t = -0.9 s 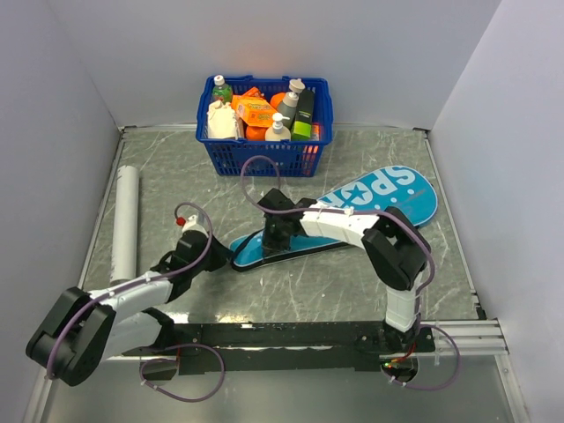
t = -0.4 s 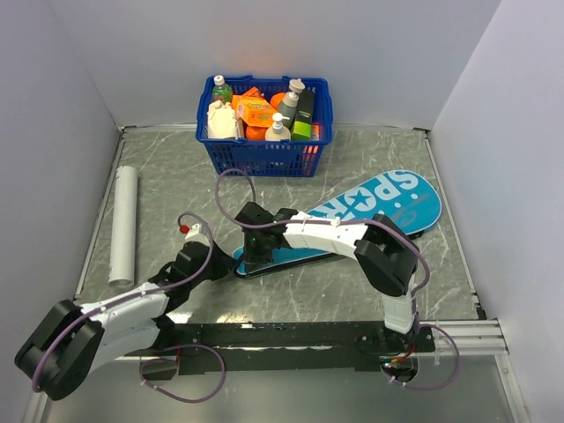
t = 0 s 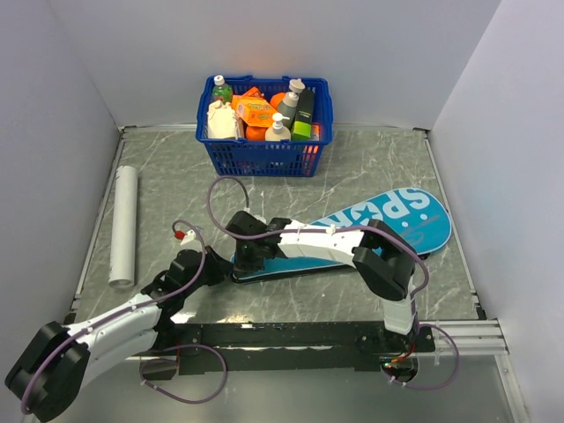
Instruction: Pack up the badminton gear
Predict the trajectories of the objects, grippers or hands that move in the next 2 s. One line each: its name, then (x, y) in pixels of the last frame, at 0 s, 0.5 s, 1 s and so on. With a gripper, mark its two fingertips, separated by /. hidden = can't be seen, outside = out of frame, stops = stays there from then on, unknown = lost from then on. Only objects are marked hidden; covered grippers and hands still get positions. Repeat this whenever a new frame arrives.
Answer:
robot's left gripper: (233, 266)/(235, 265) (234, 266)/(236, 265) (234, 262)/(237, 261) (221, 235)/(237, 232) (209, 217)/(236, 214)
robot's right gripper: (235, 275)/(235, 275) (231, 279)/(234, 279) (246, 265)/(256, 267) (288, 250)/(311, 252) (313, 231)/(343, 232)

